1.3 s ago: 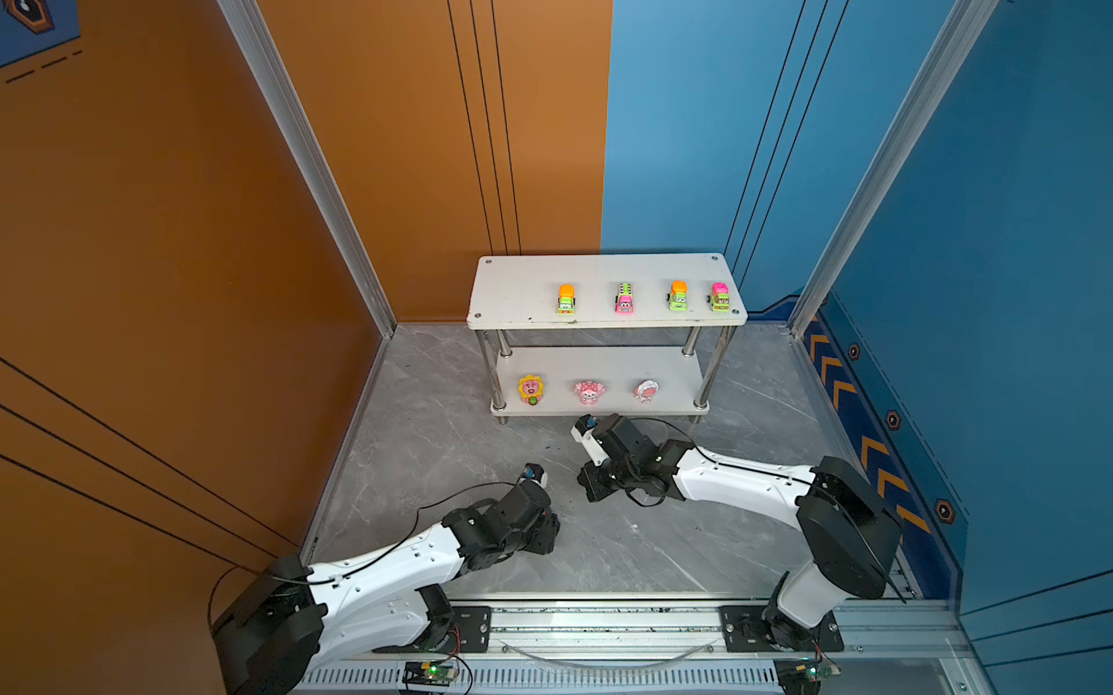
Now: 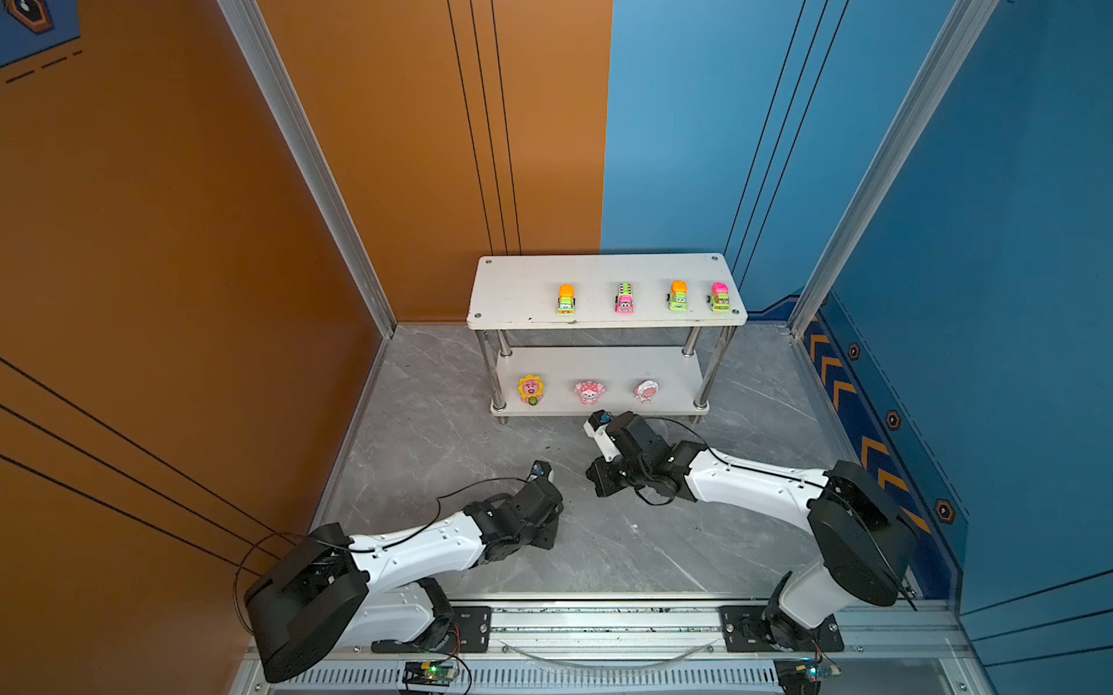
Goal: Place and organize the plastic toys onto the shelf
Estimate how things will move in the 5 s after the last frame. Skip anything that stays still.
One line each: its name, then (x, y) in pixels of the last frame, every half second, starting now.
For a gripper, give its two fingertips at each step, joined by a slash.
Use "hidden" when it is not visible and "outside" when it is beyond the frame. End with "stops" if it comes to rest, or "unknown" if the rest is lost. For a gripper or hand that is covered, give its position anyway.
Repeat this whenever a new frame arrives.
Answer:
robot's left gripper: (540, 518)/(554, 521) (541, 510)/(553, 514) (518, 405)/(532, 407) (521, 300)/(537, 303) (517, 292)/(532, 294) (504, 297)/(517, 298) (497, 303)/(517, 304) (489, 301)/(521, 302) (477, 293)/(518, 296) (495, 301)/(526, 303) (497, 300)/(527, 303)
robot's right gripper: (588, 475)/(588, 474) (593, 472)/(594, 471) (606, 486)/(607, 486) (617, 492)/(618, 492) (624, 487)/(625, 486) stops

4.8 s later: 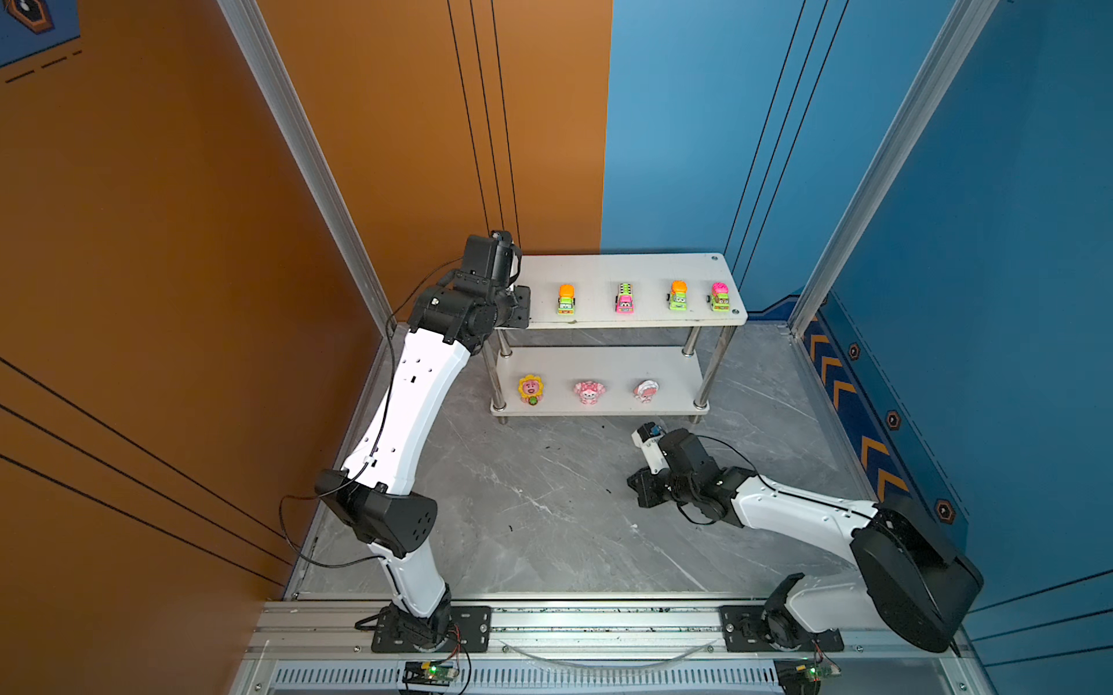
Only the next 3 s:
robot's left gripper: (499, 300)/(524, 302) (488, 295)/(526, 299) (477, 360)/(530, 375) (447, 421)/(498, 426) (427, 450)/(473, 448) (427, 426)/(469, 423) (435, 420)/(476, 418)
robot's right gripper: (629, 482)/(629, 482) (629, 482)/(630, 481) (648, 448)/(673, 442) (686, 444)/(733, 437) (734, 450)/(784, 455) (743, 432)/(790, 442) (722, 426)/(765, 431)

